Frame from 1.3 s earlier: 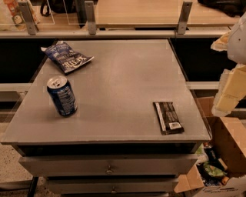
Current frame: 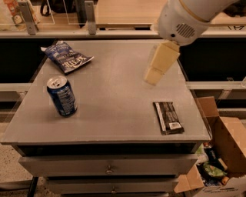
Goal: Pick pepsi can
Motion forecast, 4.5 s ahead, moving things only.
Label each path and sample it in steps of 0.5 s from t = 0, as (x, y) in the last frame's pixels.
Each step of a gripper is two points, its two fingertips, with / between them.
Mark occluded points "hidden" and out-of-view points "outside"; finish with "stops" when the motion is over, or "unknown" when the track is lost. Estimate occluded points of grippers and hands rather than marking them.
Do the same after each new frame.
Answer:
robot gripper: (148, 86)/(151, 28) (113, 92)/(122, 35) (92, 101)/(104, 44) (81, 109)/(94, 52) (71, 109)/(85, 55) (64, 109)/(78, 57) (57, 110)/(69, 65) (51, 108)/(60, 75) (50, 102)/(58, 78) (52, 99)/(60, 77)

